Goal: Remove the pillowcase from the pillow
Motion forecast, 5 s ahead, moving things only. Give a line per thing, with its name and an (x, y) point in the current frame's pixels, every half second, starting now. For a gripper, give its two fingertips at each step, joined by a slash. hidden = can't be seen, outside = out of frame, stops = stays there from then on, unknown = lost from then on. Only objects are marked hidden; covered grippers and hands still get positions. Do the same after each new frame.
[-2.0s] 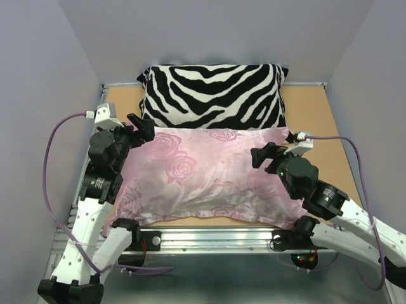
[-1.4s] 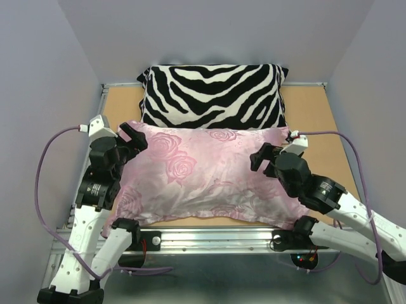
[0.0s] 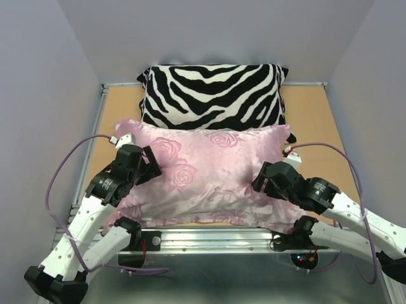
pink pillowcase: (206, 177) (203, 170) (194, 147) (195, 144) (194, 143) (193, 144) (193, 143) (190, 146) (182, 154) (181, 149) (185, 150)
robot's left gripper: (141, 175)/(160, 168) (146, 152)/(146, 152) (153, 106)/(154, 106) (163, 110)/(181, 112) (160, 163)/(175, 153) (171, 177)/(185, 165) (179, 171)/(182, 169) (175, 151)/(175, 151) (183, 106)/(183, 106) (179, 107)/(179, 107) (167, 96)/(182, 91)
robot's right gripper: (252, 183)/(269, 188) (256, 159)/(256, 159) (247, 130)/(247, 130) (234, 114)/(234, 114) (233, 111)/(233, 111) (234, 113)/(234, 113) (234, 114)/(234, 114) (241, 114)/(241, 114) (233, 114)/(233, 114) (222, 118)/(235, 119) (235, 92)/(257, 96)

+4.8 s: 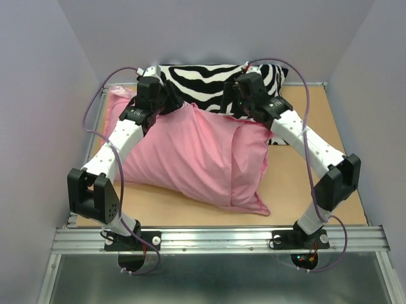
robot's left gripper: (173, 105)/(184, 101) (195, 100)/(214, 100) (212, 128)/(232, 130) (231, 137)/(250, 142) (230, 142)/(231, 142) (186, 132)/(186, 132) (187, 136)/(188, 136) (199, 128)/(216, 131) (221, 129)/(241, 135) (224, 144)/(245, 152) (232, 145)/(232, 145)
robot's right gripper: (223, 106)/(243, 107) (249, 113)/(271, 117) (246, 139)/(266, 143) (261, 155)/(263, 155) (262, 158)/(262, 158) (263, 160)/(264, 160) (250, 167)/(250, 167) stops

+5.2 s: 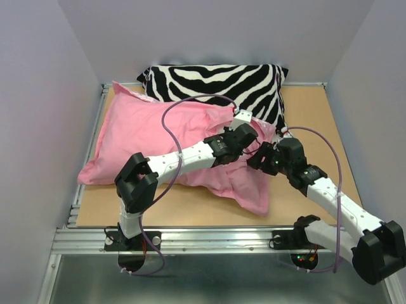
pink pillowcase: (179, 146) (179, 145) (181, 144) (180, 139) (173, 133) (159, 120) (157, 145) (158, 155) (160, 157) (157, 158) (156, 159)
white pillow: (184, 145) (184, 144) (186, 142) (185, 137) (180, 128) (171, 115) (167, 143) (166, 155) (169, 159) (170, 162) (174, 165)
robot's left gripper: (233, 143)/(233, 143) (234, 140)/(234, 140) (234, 136)/(234, 136) (217, 116)/(217, 116) (194, 99)/(194, 99) (181, 87)/(181, 87) (202, 137)/(202, 137) (206, 142)/(206, 142) (205, 153)/(205, 153) (204, 162)/(204, 162) (208, 174)/(209, 174)
robot's right gripper: (244, 162)/(255, 166) (242, 153)/(256, 157) (250, 158)/(250, 158) (259, 154)/(259, 154) (260, 151)/(260, 151) (260, 162)/(260, 162) (247, 142)/(261, 144) (227, 158)/(240, 156) (250, 141)/(250, 141) (254, 137)/(254, 137) (244, 138)/(244, 138)

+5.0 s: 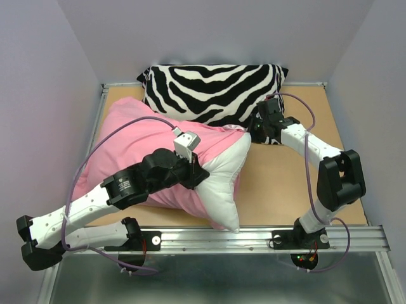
pink pillowcase: (155, 159) (166, 165) (165, 170) (168, 169) (172, 168) (176, 167) (181, 165) (178, 164) (180, 163) (179, 158) (176, 156)
white pillow: (173, 165) (188, 165) (187, 161) (190, 161) (194, 161) (197, 160) (202, 157) (202, 155) (204, 154) (209, 143) (209, 126)
robot's left gripper: (208, 173)/(208, 174) (216, 158)/(216, 159) (203, 132)/(203, 132) (212, 129)/(212, 129) (228, 131)/(228, 131) (237, 134)/(237, 134) (240, 132)/(249, 134) (209, 123)/(228, 124) (201, 145)/(213, 145) (180, 133)/(180, 133) (146, 135)/(146, 135)
robot's right gripper: (244, 138)/(244, 138) (224, 136)/(224, 136) (230, 136)/(239, 140) (253, 122)/(265, 129) (245, 141)/(255, 146) (241, 138)/(248, 144) (246, 138)/(246, 138) (251, 133)/(252, 134) (252, 132)/(254, 132) (255, 117)/(257, 118) (261, 95)/(263, 96)

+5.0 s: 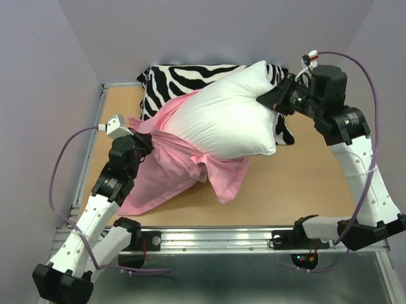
pink pillowcase: (176, 156) (184, 151) (199, 148) (204, 143) (193, 143) (174, 137) (170, 154) (161, 146) (167, 134) stops
white pillow: (209, 126) (214, 116) (230, 113) (232, 113) (229, 117) (213, 131) (209, 157) (201, 154) (202, 143) stops
robot's left gripper: (148, 135)/(148, 135) (143, 128)/(144, 128) (169, 133)/(189, 132) (212, 168)/(235, 171) (201, 159)/(201, 159) (156, 97)/(156, 97) (199, 105)/(199, 105) (209, 103)/(209, 103) (200, 94)/(213, 95) (201, 111)/(218, 113) (213, 143)/(221, 144)
robot's right gripper: (261, 96)/(262, 97) (263, 82)/(265, 83) (270, 76)/(272, 77) (268, 76)/(270, 77) (270, 77)/(272, 77) (270, 117)/(272, 117) (262, 167)/(264, 168) (260, 129)/(277, 137) (265, 111)/(282, 118) (252, 151)/(267, 154) (245, 150)/(258, 153)

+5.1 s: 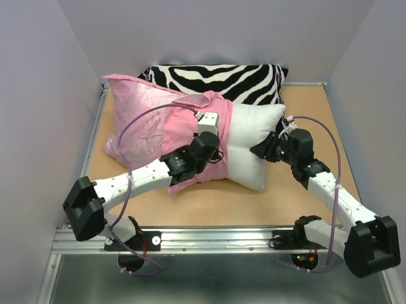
pink pillowcase: (169, 134) (174, 133) (171, 133) (171, 135) (176, 139) (174, 139) stops
white pillow: (204, 140) (214, 131) (219, 123) (220, 129) (223, 145) (221, 145) (221, 145) (221, 143) (221, 140) (222, 139) (223, 137)
robot's left gripper: (217, 143)/(217, 143) (187, 136)/(187, 136) (143, 130)/(143, 130) (149, 121)/(149, 121) (179, 137)/(187, 137) (189, 147)/(204, 148) (193, 184)/(212, 186) (200, 178)/(205, 178) (198, 170)/(199, 170) (198, 176)/(214, 179) (199, 175)/(199, 175)
robot's right gripper: (249, 149)/(253, 150) (267, 127)/(267, 127) (274, 104)/(274, 104) (277, 118)/(277, 118) (275, 135)/(295, 139) (254, 157)/(273, 157) (230, 172)/(251, 168) (237, 169)/(244, 169) (238, 156)/(238, 156) (238, 151)/(238, 151) (238, 144)/(238, 144)

